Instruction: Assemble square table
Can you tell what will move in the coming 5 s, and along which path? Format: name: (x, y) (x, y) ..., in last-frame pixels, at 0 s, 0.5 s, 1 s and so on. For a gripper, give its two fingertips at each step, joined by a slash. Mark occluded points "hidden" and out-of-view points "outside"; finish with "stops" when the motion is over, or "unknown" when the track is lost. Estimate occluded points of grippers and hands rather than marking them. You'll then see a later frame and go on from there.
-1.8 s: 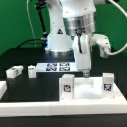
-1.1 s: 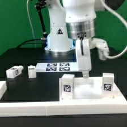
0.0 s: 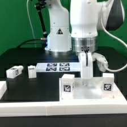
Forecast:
white square tabletop: (87, 90) (87, 90) (85, 90) (85, 90) (79, 89) (78, 88) (75, 87) (70, 86) (71, 87) (72, 85) (69, 85)
gripper: (85, 79)/(86, 86) (83, 80)/(85, 85) (84, 82)/(84, 83) (84, 82)/(84, 83) (75, 81)/(75, 82) (68, 81)/(69, 81) (60, 81)/(61, 81) (53, 81)/(54, 81) (51, 82)/(52, 83) (46, 83)/(48, 83) (49, 89)/(51, 88)

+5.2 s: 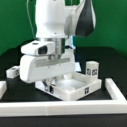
white square tabletop: (68, 85) (67, 86) (68, 87) (81, 89) (84, 90) (86, 90) (85, 90) stops
gripper: (50, 91)/(51, 91) (53, 93)/(54, 92) (63, 97)/(62, 96) (83, 100)/(83, 99) (83, 100)/(83, 99) (86, 100)/(86, 99) (84, 100)/(84, 100) (84, 100)/(83, 93) (84, 100)/(82, 90) (74, 86)/(74, 77) (56, 71)/(63, 64)

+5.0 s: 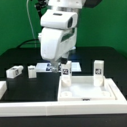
white table leg: (32, 72) (32, 72) (32, 72) (32, 72) (32, 72) (32, 72) (32, 72) (32, 72) (33, 72) (34, 70) (37, 64)
gripper: (56, 71)/(63, 64) (47, 67)/(60, 62) (25, 62)/(44, 59) (21, 64)/(41, 62) (26, 68)/(43, 65) (24, 70)/(41, 66) (24, 71)/(41, 67) (25, 71)/(41, 69) (30, 71)/(37, 70) (30, 71)/(37, 70) (29, 55)/(36, 54)

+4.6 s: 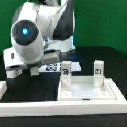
white table leg: (34, 70) (38, 62) (42, 55) (45, 47) (60, 47) (74, 47) (96, 56) (102, 60) (102, 70) (105, 77) (106, 79)
gripper: (30, 70)/(37, 69) (29, 56)/(36, 54) (36, 48)/(44, 46) (40, 46)/(49, 45) (63, 46)/(73, 45) (72, 44)/(83, 44) (90, 55)/(101, 54) (97, 58)/(108, 57) (96, 69)/(106, 68) (100, 75)/(110, 74) (101, 76)/(111, 75)

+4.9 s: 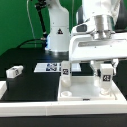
white table leg: (106, 79) (106, 80) (106, 81) (106, 81) stops
gripper: (101, 76)/(111, 75) (101, 78)/(111, 77) (101, 79)/(111, 78) (95, 80)/(116, 78) (95, 80)/(117, 78) (94, 75)/(116, 73) (92, 75)/(115, 73) (95, 79)/(118, 77) (101, 80)/(120, 80) (104, 80)/(114, 81) (103, 81)/(111, 83)

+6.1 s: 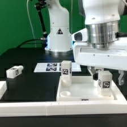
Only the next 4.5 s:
white square tabletop: (84, 90) (84, 90) (85, 90) (86, 91) (87, 92) stops
white table leg: (105, 83) (105, 83) (104, 83) (106, 84) (108, 85) stops
gripper: (98, 80)/(118, 84) (92, 83)/(116, 82) (98, 82)/(109, 83) (101, 82)/(110, 84) (102, 82)/(105, 85) (99, 81)/(116, 85) (97, 82)/(121, 82) (102, 82)/(116, 82) (104, 81)/(112, 83) (110, 81)/(112, 85)

